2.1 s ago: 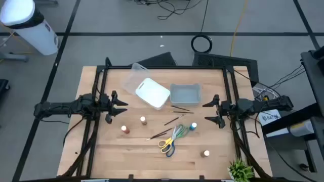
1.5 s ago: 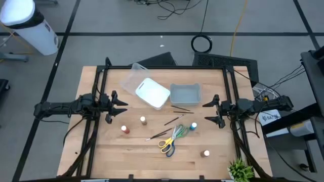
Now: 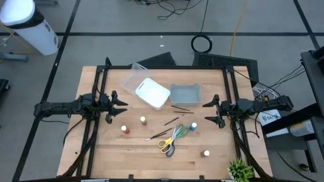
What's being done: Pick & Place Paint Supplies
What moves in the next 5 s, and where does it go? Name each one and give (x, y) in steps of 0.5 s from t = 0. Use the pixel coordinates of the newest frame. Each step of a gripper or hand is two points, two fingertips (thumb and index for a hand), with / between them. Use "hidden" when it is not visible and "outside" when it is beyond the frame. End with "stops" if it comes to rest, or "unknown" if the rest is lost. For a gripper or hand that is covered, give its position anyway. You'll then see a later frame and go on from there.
robot's left gripper: (128, 105)/(128, 110) (128, 105)/(128, 110) (128, 105)/(128, 110) (128, 105)/(128, 110) (128, 105)/(128, 110) (126, 102)/(125, 107) (141, 106)/(140, 115) (153, 124)/(151, 134) (162, 140)/(160, 150) (164, 136)/(164, 146) (164, 135)/(164, 144)

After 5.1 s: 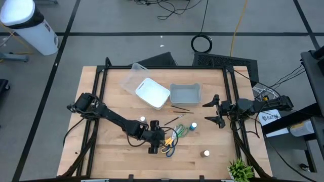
yellow-handled scissors: (168, 142) (168, 141) (168, 141) (165, 138) (154, 121) (143, 104) (142, 84) (150, 77) (155, 75) stops
robot's left gripper: (164, 134)/(163, 143) (163, 139)/(162, 147) (163, 140)/(163, 144) (163, 141)/(163, 142) (166, 140)/(166, 140) (149, 107)/(149, 108) (129, 82)/(129, 82) (124, 76)/(125, 76) stops

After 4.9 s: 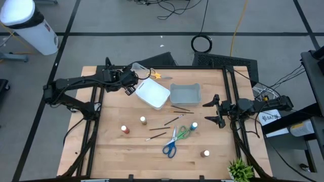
robot's left gripper: (125, 77)/(126, 78) (143, 80)/(144, 81) (137, 83)/(138, 84) (137, 84)/(137, 85) (137, 85)/(137, 85) (137, 86)/(137, 87) (137, 86)/(137, 86) (137, 84)/(137, 85) (141, 63)/(146, 69) (150, 61)/(152, 70) (151, 65)/(153, 71)
robot's right gripper: (203, 118)/(202, 108) (204, 117)/(202, 107) (213, 109)/(209, 100) (212, 88)/(215, 82) (179, 73)/(184, 63) (157, 67)/(162, 59) (154, 70)/(158, 63) (153, 69)/(157, 62) (167, 73)/(171, 64) (185, 78)/(190, 68) (189, 79)/(194, 70)

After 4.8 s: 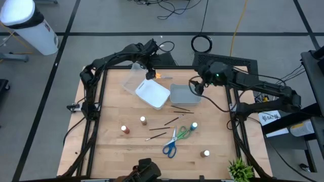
yellow-handled scissors: (157, 75) (157, 75) (158, 76) (158, 76) (159, 76) (160, 77) (160, 77) (163, 79) stops
clear plastic container: (135, 79) (135, 79) (135, 79) (135, 79) (135, 79) (135, 80) (134, 81) (130, 83) stops
hand on the left: (133, 180)/(128, 176) outside outside outside outside (143, 180)/(139, 176) (141, 180)/(137, 176) outside outside outside outside
robot's left gripper: (154, 67)/(155, 74) (148, 63)/(151, 67) (149, 70)/(152, 74) (150, 70)/(151, 72) (152, 72)/(152, 72) (158, 74)/(158, 74) (156, 78)/(156, 78) (160, 83)/(160, 84) (164, 77)/(164, 78) (161, 69)/(161, 69) (146, 69)/(147, 70)
robot's right gripper: (189, 79)/(194, 70) (189, 80)/(194, 70) (189, 80)/(194, 70) (189, 80)/(194, 70) (189, 80)/(194, 70) (189, 79)/(194, 69) (187, 79)/(192, 70) (186, 79)/(191, 69) (181, 77)/(186, 68) (166, 73)/(167, 63) (163, 83)/(163, 75)

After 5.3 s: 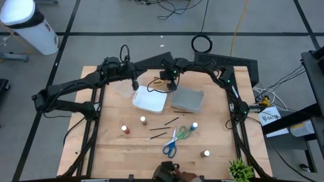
yellow-handled scissors: (163, 80) (162, 79) (162, 79) (162, 79) (163, 77) (163, 76) (163, 75) stops
grey plastic container: (187, 99) (188, 99) (191, 102) (191, 102) (191, 102) (191, 102) (191, 102) (191, 102) (192, 102) (194, 105) (194, 105)
hand on the right: (173, 175)/(176, 169) (175, 176)/(179, 167) (168, 176)/(171, 170) (188, 170)/(191, 163) (187, 173)/(190, 167) (186, 176)/(189, 170) (193, 178)/(196, 173) (189, 176)/(192, 171) (194, 177)/(196, 171) (192, 178)/(196, 174) outside
robot's right gripper: (168, 86)/(167, 78) (168, 83)/(169, 74) (162, 78)/(162, 78) (174, 73)/(174, 73) (177, 71)/(177, 71) (173, 78)/(173, 78) (177, 76)/(177, 76) (170, 74)/(170, 74) (182, 78)/(182, 78) (170, 71)/(170, 71) (175, 74)/(175, 74)

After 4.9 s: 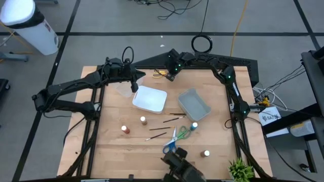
yellow-handled scissors: (161, 73) (161, 73) (163, 75) (166, 77) (167, 77) (172, 81) (172, 81) hidden hidden hidden (168, 75)
hand on the right: outside outside outside outside (192, 179)/(196, 175) outside outside outside outside (181, 180)/(184, 176) outside
robot's left gripper: (145, 73)/(145, 74) (145, 73)/(145, 74) (145, 73)/(145, 74) (145, 73)/(145, 74) (145, 73)/(145, 74) (145, 74)/(145, 75) (145, 74)/(145, 75) (145, 74)/(145, 75) (145, 73)/(145, 74) (145, 73)/(146, 74) (151, 73)/(155, 78)
robot's right gripper: (172, 74)/(172, 74) (169, 68)/(169, 68) (180, 78)/(180, 78) (170, 73)/(170, 73) (175, 78)/(175, 78) (185, 81)/(185, 81) (168, 78)/(169, 72) (171, 83)/(172, 78) (177, 83)/(178, 82) (167, 74)/(168, 72) (162, 75)/(162, 73)

